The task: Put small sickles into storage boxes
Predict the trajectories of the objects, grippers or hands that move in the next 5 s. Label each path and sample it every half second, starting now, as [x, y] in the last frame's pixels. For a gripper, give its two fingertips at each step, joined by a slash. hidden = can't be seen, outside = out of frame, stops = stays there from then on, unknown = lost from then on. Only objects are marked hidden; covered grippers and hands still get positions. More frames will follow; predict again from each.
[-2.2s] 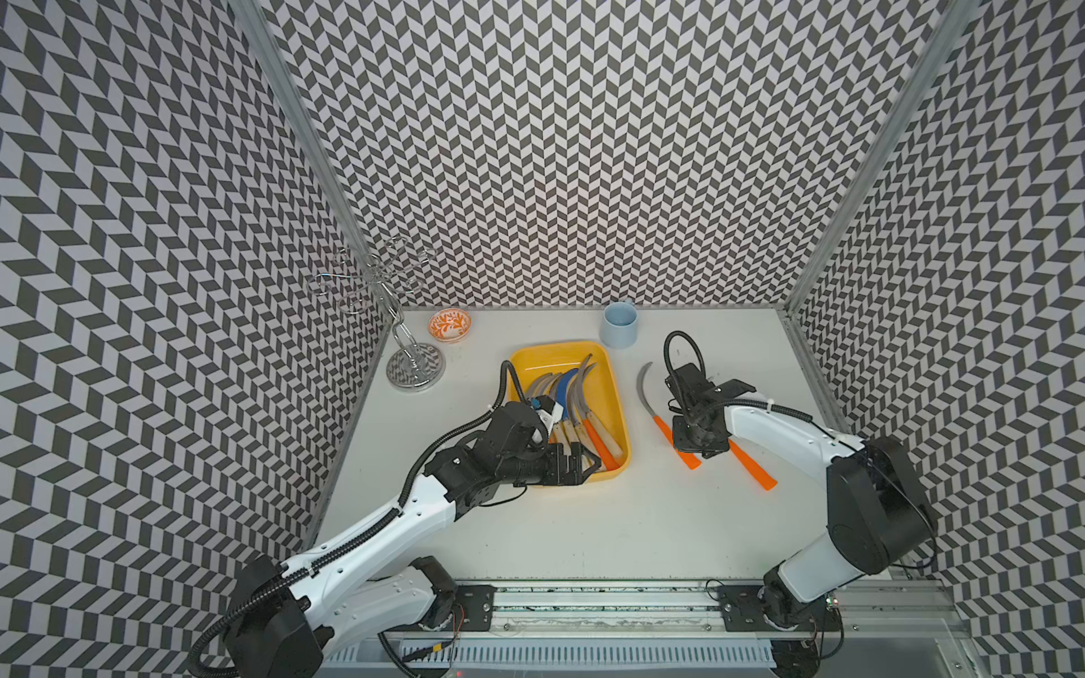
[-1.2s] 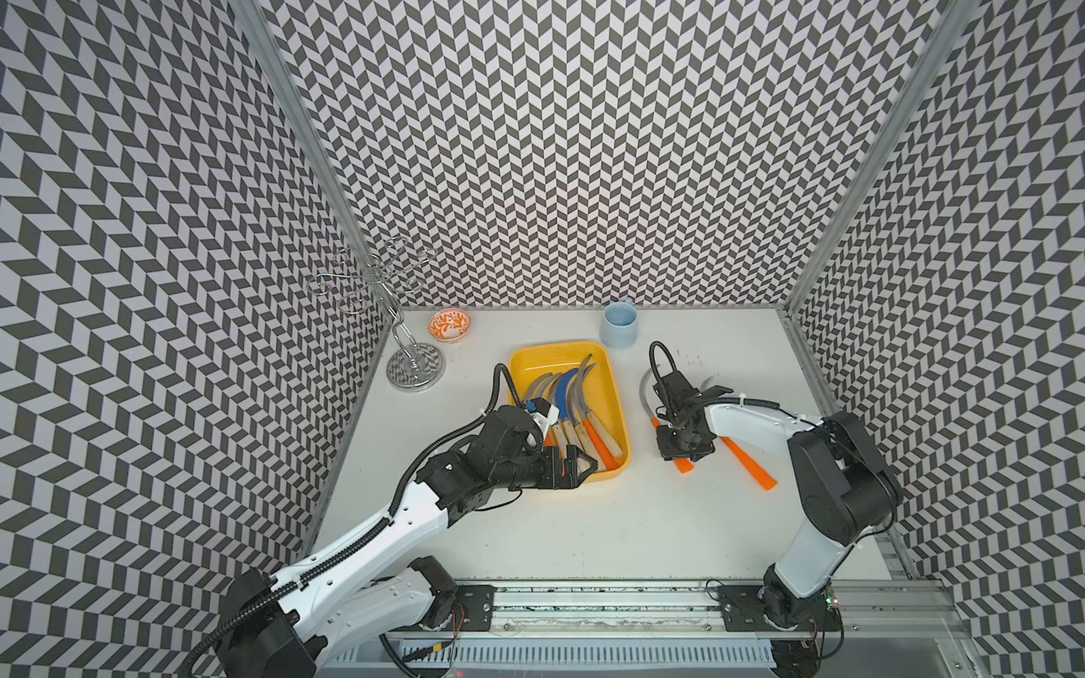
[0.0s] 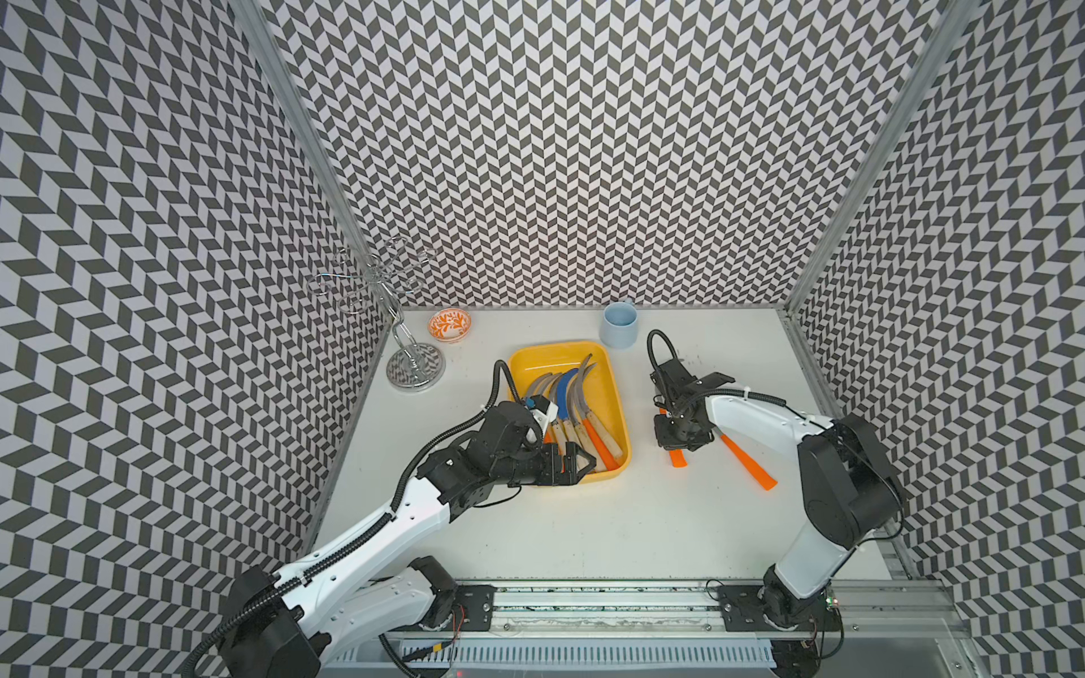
orange-handled sickle: [668, 414] [661, 400] [624, 399] [593, 403] [585, 418] stops
robot's left gripper: [558, 464]/[594, 463] [551, 449]/[587, 447] [528, 441]/[564, 435] [514, 456]/[549, 449] [506, 471]/[541, 462] [512, 471]/[546, 462] [540, 474]/[573, 468] [576, 486]/[610, 486] stops
robot's right gripper: [666, 445]/[675, 444] [658, 432]/[668, 431] [623, 419]/[633, 417] [592, 430]/[602, 428] [580, 447]/[591, 444] [570, 446]/[609, 435] [618, 421]/[660, 418] [681, 432]/[724, 438] [711, 436]/[754, 447] [704, 440]/[745, 453] [680, 449]/[721, 459]

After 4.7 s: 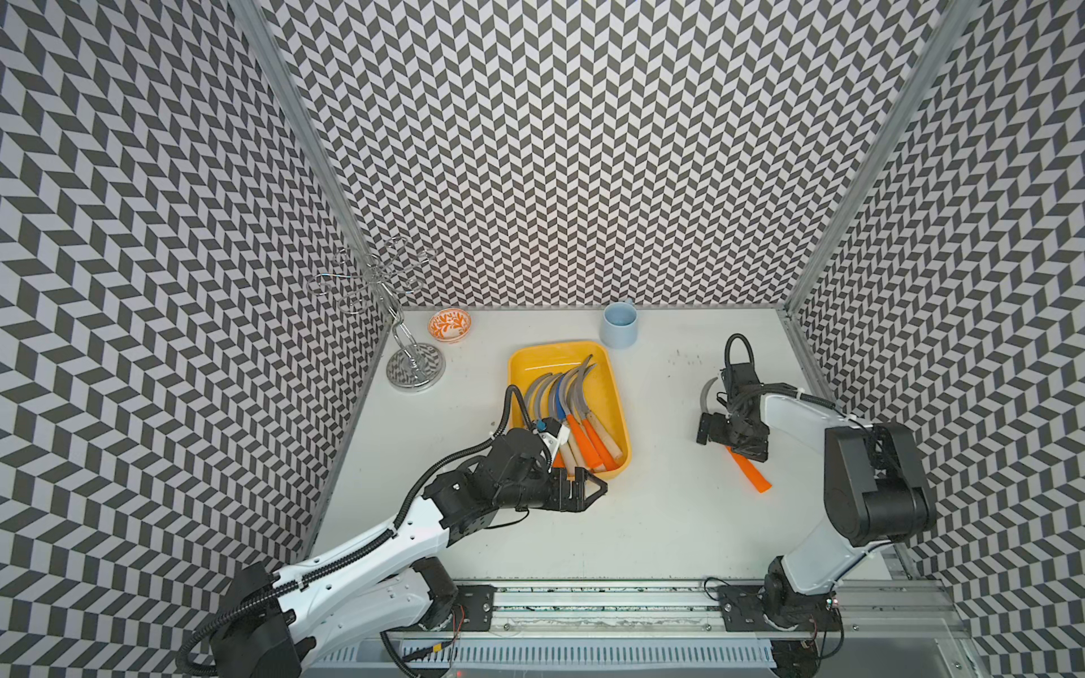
orange-handled sickle: [732, 439] [704, 442] [698, 443] [692, 444] [689, 440] [691, 433] [692, 432] [693, 433] [693, 434] [689, 433] [681, 431]
robot's right gripper: [699, 443]/[740, 456] [668, 456]/[707, 463] [671, 465]/[697, 468] [681, 465]/[691, 466] [686, 458]/[695, 459] [687, 453]/[692, 454] [681, 459]/[684, 459] [685, 449]/[704, 450] [691, 461]/[713, 462] [676, 462]/[693, 462] [676, 459]/[686, 460]

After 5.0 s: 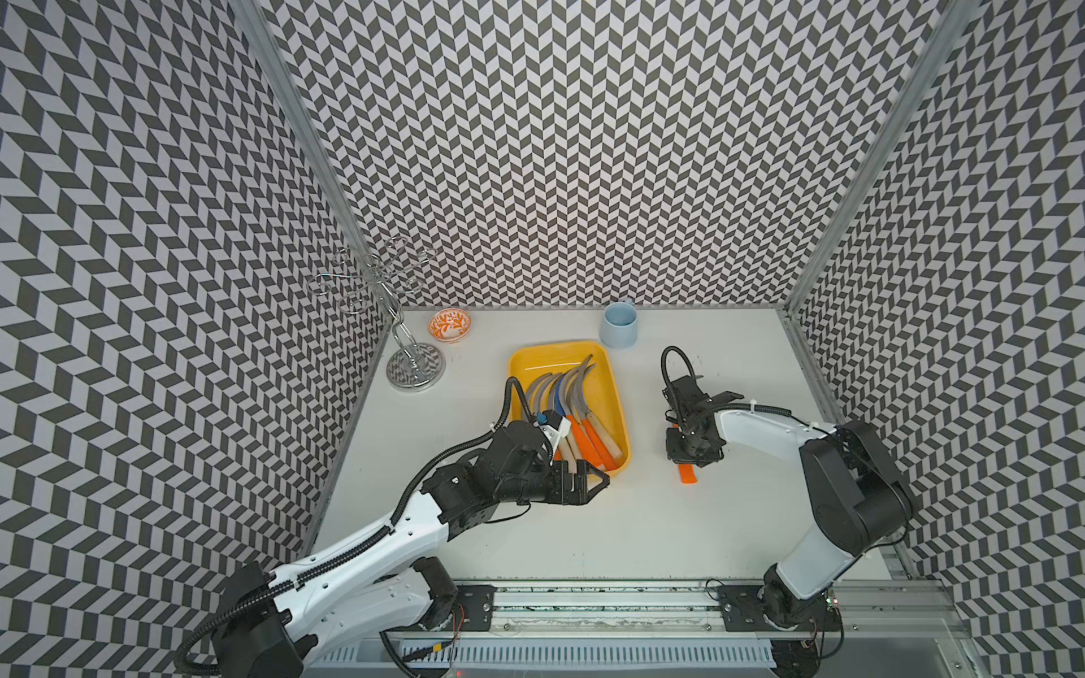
orange-handled sickle: [681, 431] [676, 420] [671, 410] [625, 393] [579, 412] [566, 419] [556, 424] stops
robot's left gripper: [572, 480]/[608, 481] [571, 477]/[607, 480] [558, 458]/[594, 459] [523, 446]/[559, 441] [503, 468]/[537, 457] [497, 485]/[530, 472] [497, 487]/[531, 474] [479, 442]/[514, 426] [441, 406]/[483, 393] [410, 412]/[451, 397] [424, 401]/[467, 393]
robot's right gripper: [676, 459]/[686, 460] [679, 452]/[689, 453] [667, 438]/[678, 438] [621, 420]/[631, 419] [576, 434]/[586, 432] [558, 458]/[567, 454] [541, 453]/[572, 443] [616, 391]/[657, 389] [698, 398]/[741, 404] [718, 382]/[761, 390] [726, 391]/[770, 400]

